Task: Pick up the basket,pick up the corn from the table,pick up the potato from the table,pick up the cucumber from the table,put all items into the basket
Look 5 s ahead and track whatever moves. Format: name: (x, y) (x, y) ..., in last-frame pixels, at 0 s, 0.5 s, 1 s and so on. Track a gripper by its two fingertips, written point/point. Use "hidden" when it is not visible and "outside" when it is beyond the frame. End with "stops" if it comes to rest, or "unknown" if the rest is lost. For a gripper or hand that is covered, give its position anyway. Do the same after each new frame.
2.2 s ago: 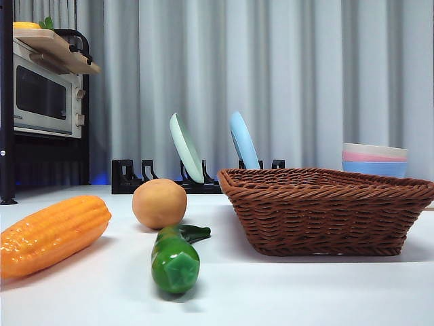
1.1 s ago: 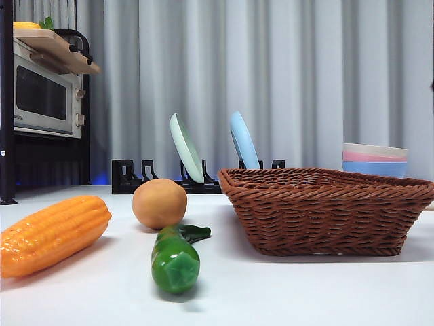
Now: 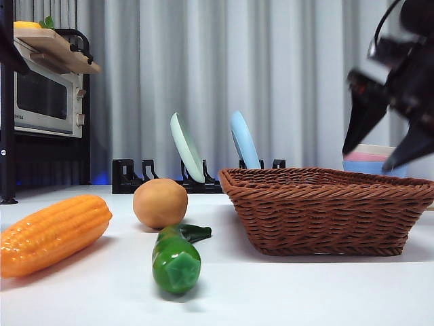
brown wicker basket: (327, 211) (334, 210) (341, 123) (344, 92) (341, 94) (321, 109) (311, 118) stops
tan potato: (159, 204) (159, 204) (159, 204) (159, 204) (156, 130) (224, 35) (279, 53) (286, 100) stops
orange-yellow corn cob: (52, 236) (52, 236) (52, 236) (52, 236) (52, 236) (52, 236) (52, 236) (52, 236) (52, 236) (52, 236) (65, 132)
left gripper: (0, 104)/(29, 73) (1, 107)/(34, 77) (92, 126)/(142, 97) (127, 179)/(180, 166) (130, 130)/(183, 126) (196, 42)/(252, 28) (245, 65)/(313, 41) (250, 109)/(327, 81) outside (29, 190)/(106, 197) outside
right gripper: (343, 154)/(383, 170) (350, 194)/(360, 196) (365, 103)/(373, 107) (372, 71)/(380, 76) (370, 75)/(378, 80) (341, 90)/(349, 94) (328, 95)/(336, 100) stops

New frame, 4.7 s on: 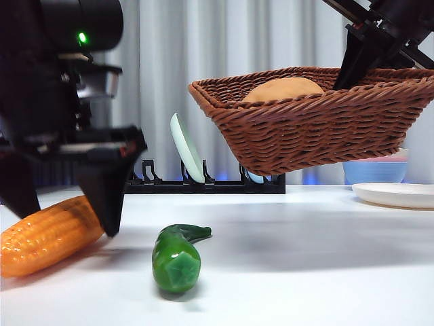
brown wicker basket: (313, 120) (313, 120) (312, 120) (301, 119) (299, 116) (317, 113) (344, 113) (350, 116) (354, 118) (349, 120) (324, 122)
tan potato: (283, 102) (283, 102) (282, 101) (269, 98) (266, 97) (283, 102) (313, 108) (319, 110) (323, 111) (318, 110) (292, 105)
orange-yellow corn cob: (52, 236) (74, 66) (168, 3) (242, 61) (268, 92) (294, 95) (322, 100) (328, 101) (332, 103) (327, 103) hidden
green cucumber: (178, 257) (178, 257) (178, 257) (178, 257) (178, 257) (178, 257) (177, 257) (174, 258) (155, 234) hidden hidden
left gripper: (35, 225)/(113, 236) outside (197, 12)/(241, 0) (221, 65)/(268, 44) outside outside (129, 207)/(209, 201) (145, 236)/(203, 238) (142, 232)/(181, 241) outside outside
right gripper: (331, 96)/(340, 100) (331, 96)/(340, 100) (330, 95)/(338, 99) (319, 92)/(328, 97) (317, 90)/(325, 94) (335, 92)/(343, 96) (366, 97)/(374, 101) (372, 99)/(380, 103) (376, 100)/(384, 104) (370, 100)/(378, 104) (343, 98)/(351, 102)

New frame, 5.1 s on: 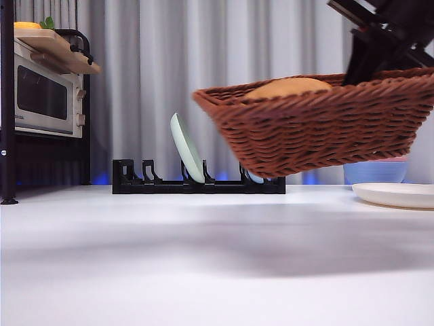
brown wicker basket: (320, 122) (284, 117) (278, 116) (250, 203) (254, 213) stops
tan potato: (288, 104) (251, 92) (241, 92) (216, 186) (222, 194) stops
orange-yellow corn cob: hidden hidden hidden (242, 183) (248, 192) stops
left gripper: outside (201, 44)/(234, 38) (174, 53)/(233, 24) outside outside outside outside outside outside outside outside
right gripper: (338, 97)/(347, 101) (304, 88)/(314, 92) (299, 87)/(308, 91) (290, 177)/(299, 180) (285, 132)/(348, 162) outside outside outside outside outside outside

